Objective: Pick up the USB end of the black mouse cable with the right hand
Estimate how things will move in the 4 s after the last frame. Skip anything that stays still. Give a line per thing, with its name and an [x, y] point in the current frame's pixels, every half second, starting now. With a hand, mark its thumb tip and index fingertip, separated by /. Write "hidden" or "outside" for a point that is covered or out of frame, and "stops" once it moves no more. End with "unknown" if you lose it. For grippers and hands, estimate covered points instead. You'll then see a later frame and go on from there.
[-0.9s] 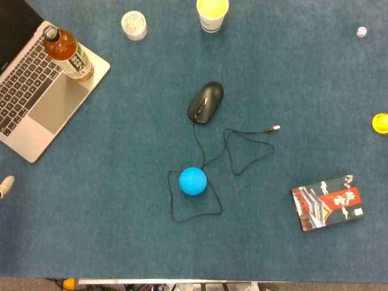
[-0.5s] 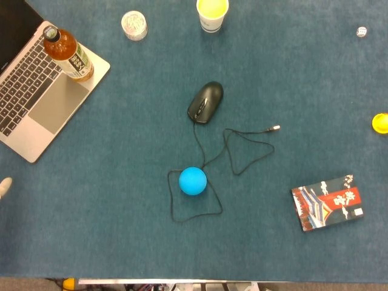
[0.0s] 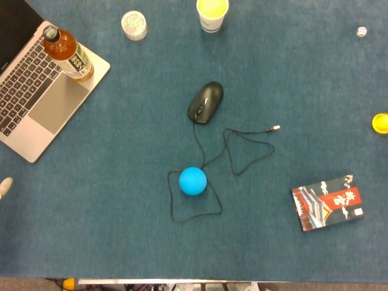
black mouse cable with USB plug: [218, 162] [218, 162] [218, 162] [218, 162] [218, 162] [218, 162] [217, 159] [211, 157] [203, 155]
left robot hand: [10, 180]/[0, 159] [7, 181]/[0, 161] [3, 183]/[0, 163] [0, 184]/[0, 164] outside outside outside [0, 183]/[0, 164] outside
right robot hand: outside [339, 115]/[339, 94] [304, 125]/[302, 110] [284, 133]/[280, 121] [276, 136]/[272, 124] [273, 133]/[269, 124] [273, 125]/[271, 118] [263, 117]/[262, 111] [247, 113]/[246, 106]

